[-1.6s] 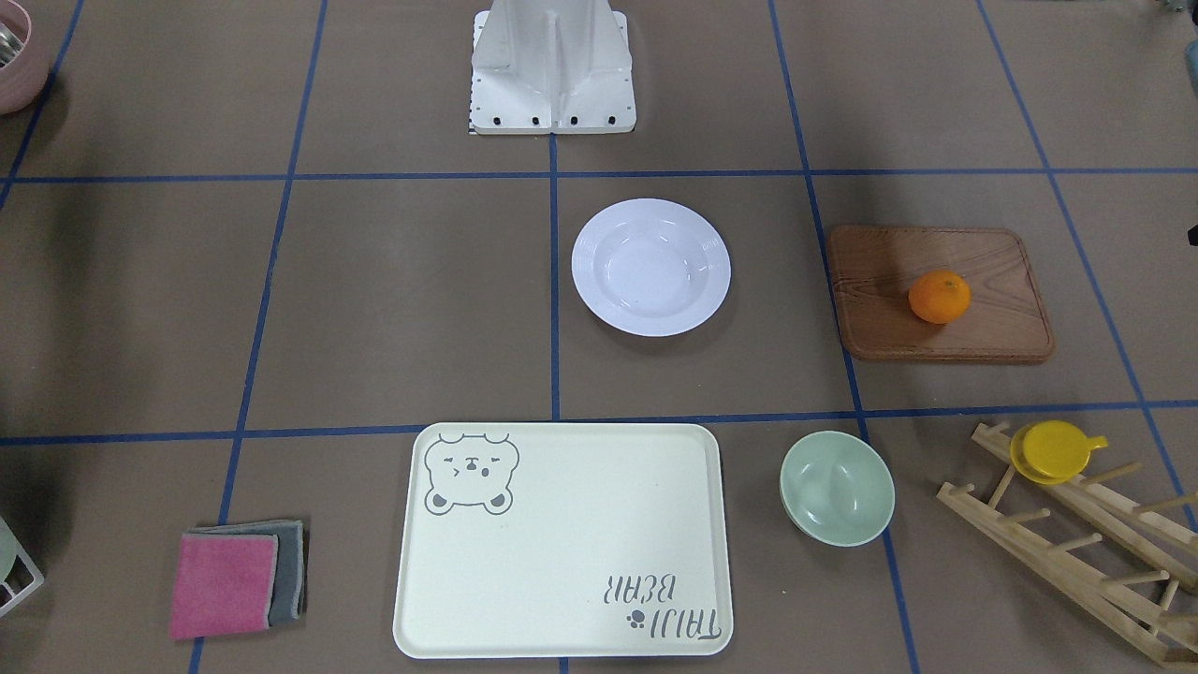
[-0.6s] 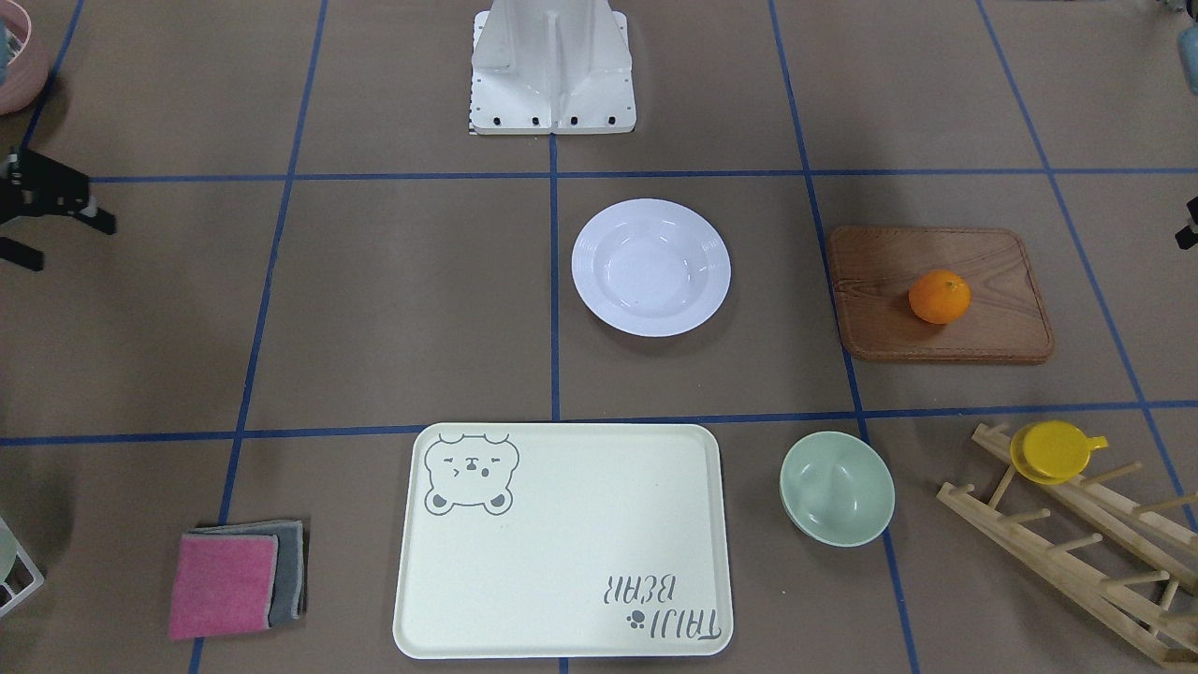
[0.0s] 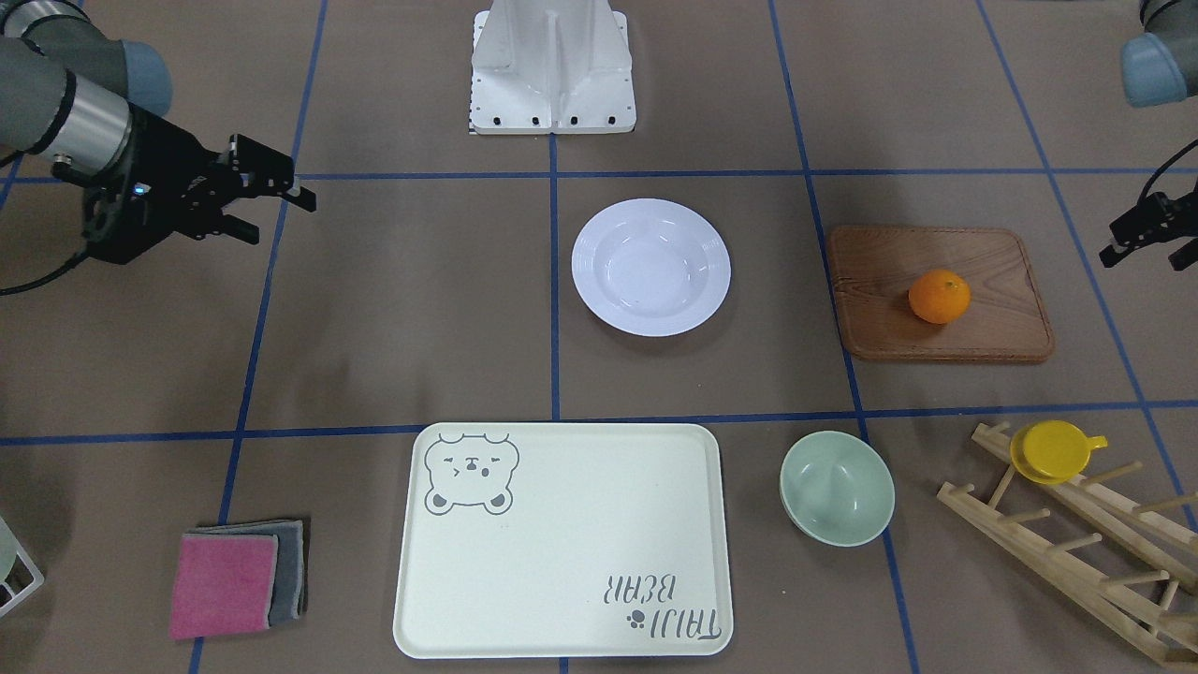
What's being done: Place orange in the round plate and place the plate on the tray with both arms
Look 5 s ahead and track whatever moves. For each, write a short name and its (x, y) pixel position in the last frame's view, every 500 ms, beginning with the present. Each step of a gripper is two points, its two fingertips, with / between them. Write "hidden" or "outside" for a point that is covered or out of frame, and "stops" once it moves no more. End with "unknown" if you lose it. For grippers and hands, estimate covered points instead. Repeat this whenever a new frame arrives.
orange: (940, 296) (940, 296) (940, 296) (940, 296) (940, 296) (940, 296) (923, 295) (853, 292) (792, 287) (739, 279) (687, 272)
robot's left gripper: (1164, 266)/(1099, 263) (1081, 282)/(1020, 285) (996, 284)/(937, 291) (972, 283)/(914, 290) (975, 282)/(916, 290) (971, 293)/(914, 300) (957, 302)/(909, 307) (909, 299)/(859, 305) (787, 281)/(737, 291) (720, 265)/(671, 275) (696, 267)/(648, 277)
robot's right gripper: (330, 207)/(278, 237) (454, 190)/(406, 216) (530, 170)/(482, 198) (538, 166)/(491, 194) (543, 164)/(497, 192) (543, 166)/(497, 193) (549, 166)/(503, 194) (564, 168)/(519, 198) (571, 196)/(525, 222) (584, 228)/(537, 250) (581, 243)/(535, 263)

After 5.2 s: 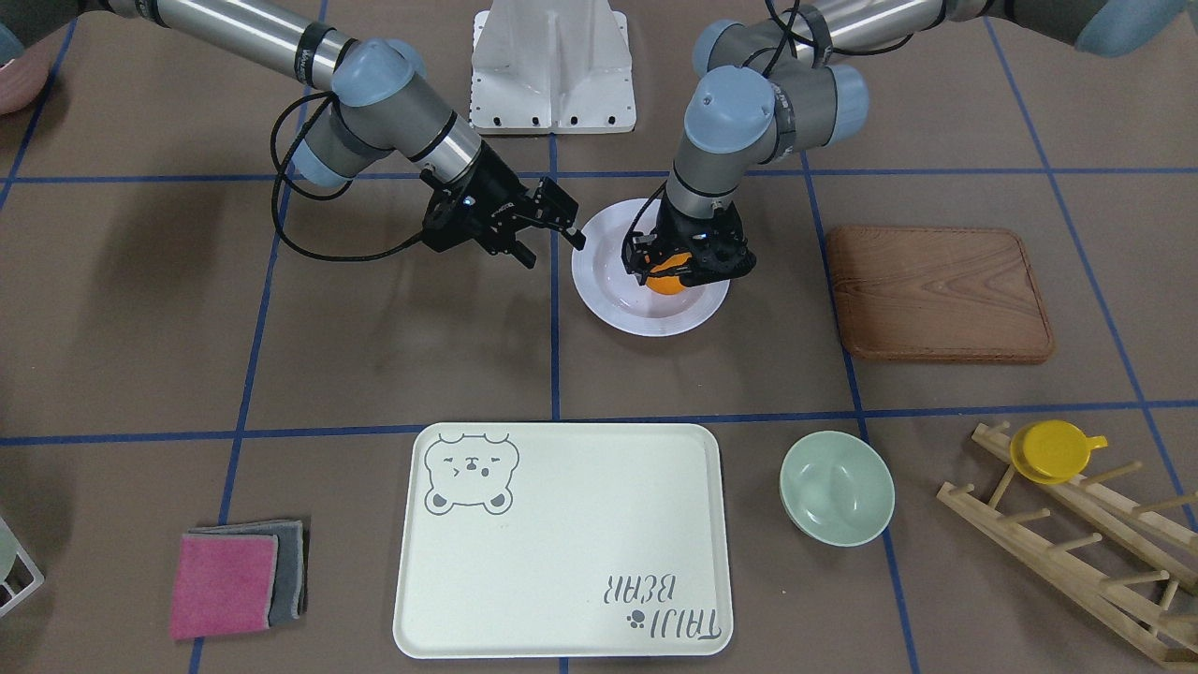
orange: (666, 270) (665, 274) (666, 277) (671, 276) (676, 275) (696, 284) (717, 292) (716, 334) (678, 435) (652, 485) (633, 507)
white round plate: (650, 268) (650, 268) (651, 267) (656, 267) (661, 266) (677, 272) (693, 279) (692, 318) (658, 413) (634, 461) (616, 481)
robot's left gripper: (695, 270)/(646, 280) (702, 267)/(644, 276) (752, 266)/(689, 269) (822, 273)/(755, 273) (862, 281)/(794, 280) (878, 286)/(808, 283) (958, 296)/(883, 288) (1054, 309)/(973, 295) (1083, 319)/(1002, 302) stops
robot's right gripper: (583, 247)/(537, 265) (591, 253)/(544, 268) (609, 254)/(562, 268) (618, 250)/(572, 264) (633, 243)/(592, 257) (631, 242)/(626, 245) (640, 238)/(638, 238) (649, 261)/(647, 262) (608, 358)/(607, 358) (590, 411)/(589, 411) (571, 438)/(569, 437)

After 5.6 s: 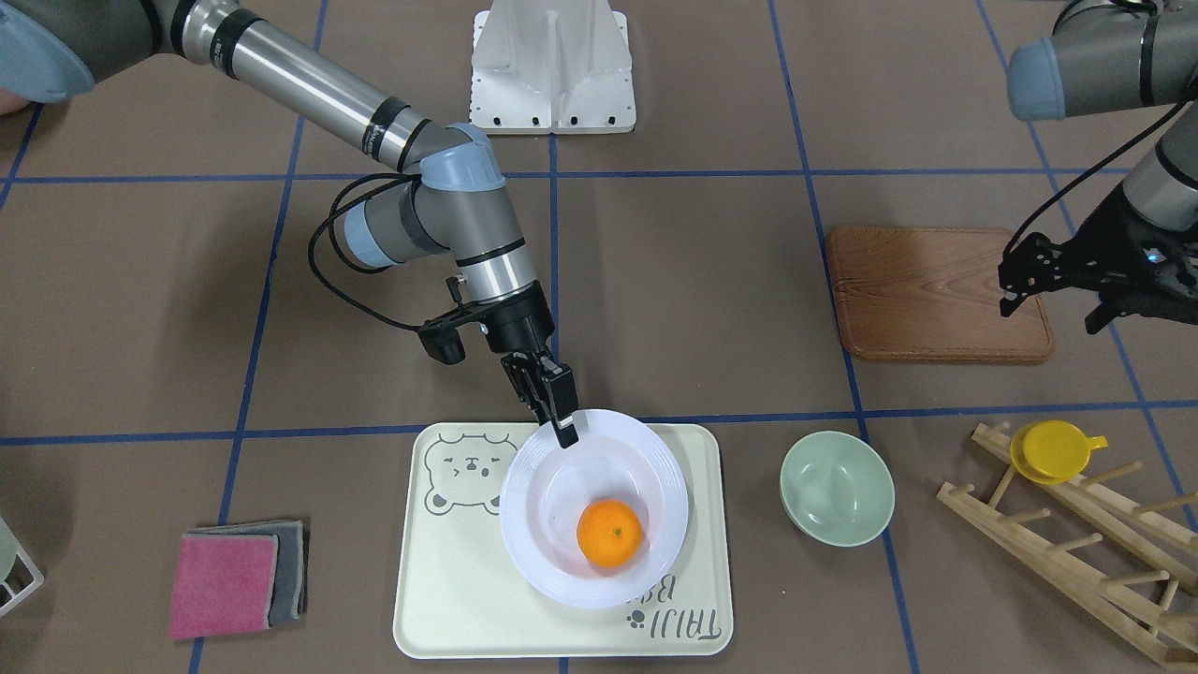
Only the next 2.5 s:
robot's left gripper: (1088, 327)/(1007, 310) (1095, 327)/(1014, 311) (1194, 319)/(1109, 302) outside outside outside
robot's right gripper: (571, 447)/(553, 438) (521, 403)/(461, 392) (340, 394)/(268, 386) (154, 365)/(69, 370) outside outside

